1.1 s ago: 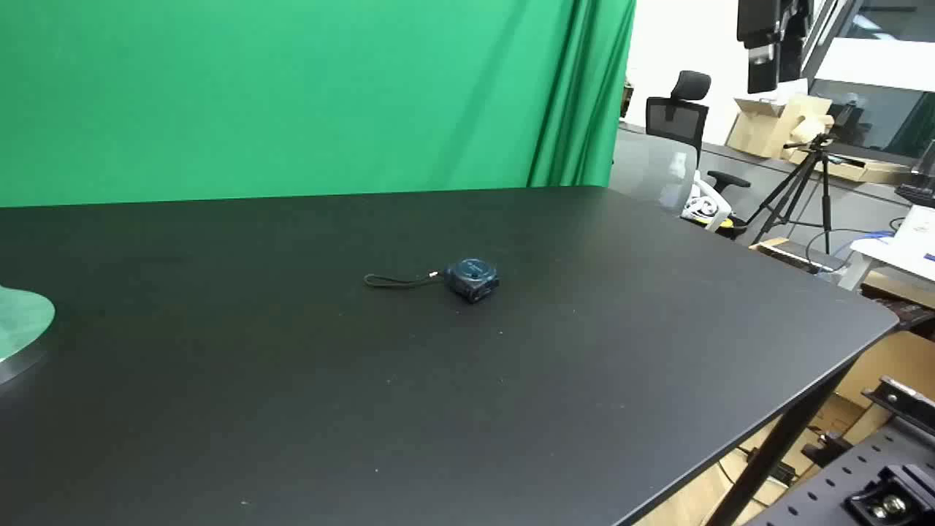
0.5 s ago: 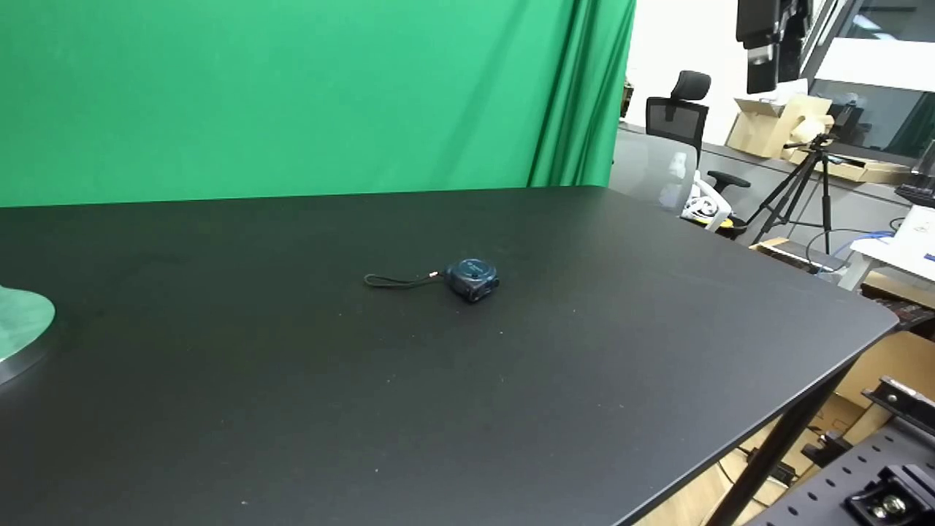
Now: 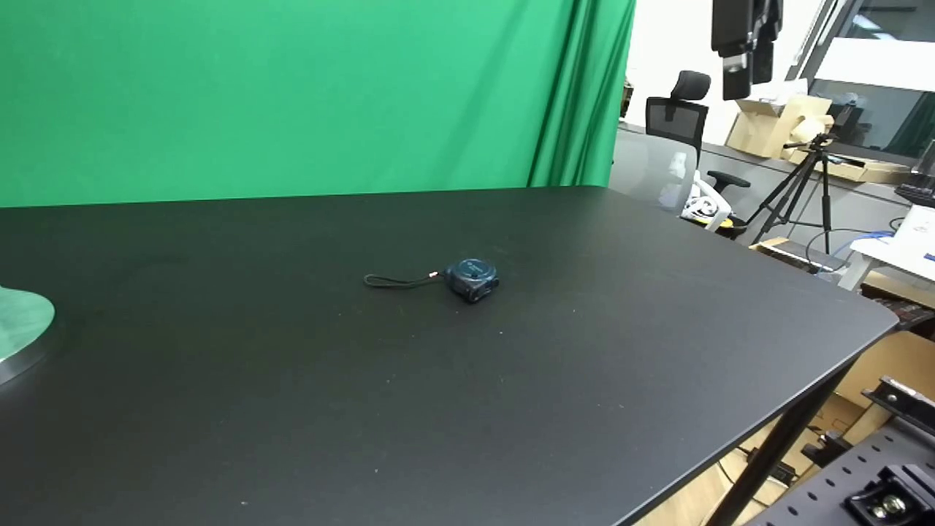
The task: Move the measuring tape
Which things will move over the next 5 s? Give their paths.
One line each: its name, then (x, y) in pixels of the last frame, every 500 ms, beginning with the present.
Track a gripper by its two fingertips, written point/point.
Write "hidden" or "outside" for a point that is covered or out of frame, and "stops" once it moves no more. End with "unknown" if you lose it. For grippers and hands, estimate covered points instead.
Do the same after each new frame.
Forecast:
blue measuring tape: (472, 279) (472, 279) (472, 279) (472, 279) (472, 279) (472, 279) (472, 279) (472, 279) (475, 271) (478, 264) (505, 249)
gripper: (754, 82)/(735, 96) (599, 120)/(560, 140) (509, 174)/(456, 180) (499, 182)/(448, 192) (492, 208)/(444, 228) (503, 227)/(457, 248) (500, 251)/(455, 273) (493, 255)/(448, 275) (484, 264)/(453, 277) (488, 254)/(456, 266) (518, 237)/(486, 245)

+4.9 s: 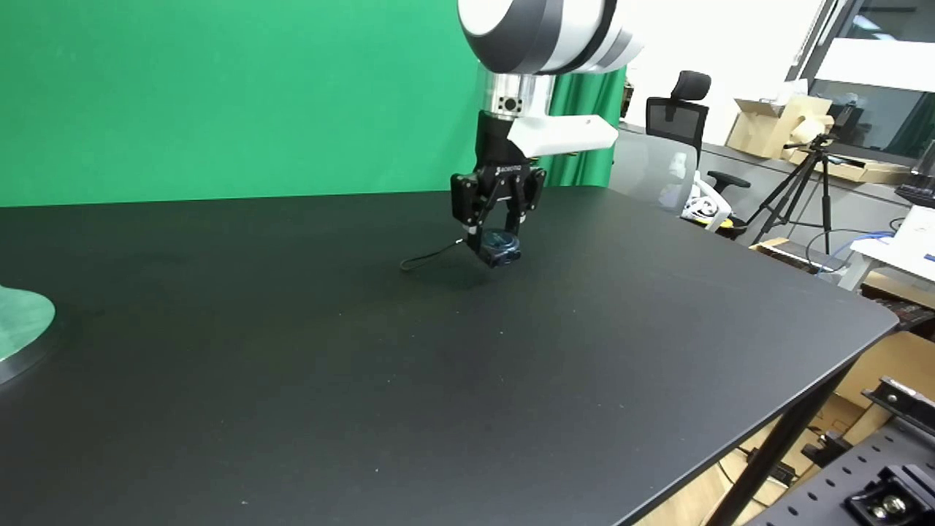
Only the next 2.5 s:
blue measuring tape: (495, 245) (532, 260) (555, 285) (553, 291) (546, 298) (546, 298)
gripper: (509, 237)/(476, 246) (543, 249)/(510, 259) (566, 272)/(533, 283) (571, 272)/(528, 286) (571, 264)/(521, 279) unknown

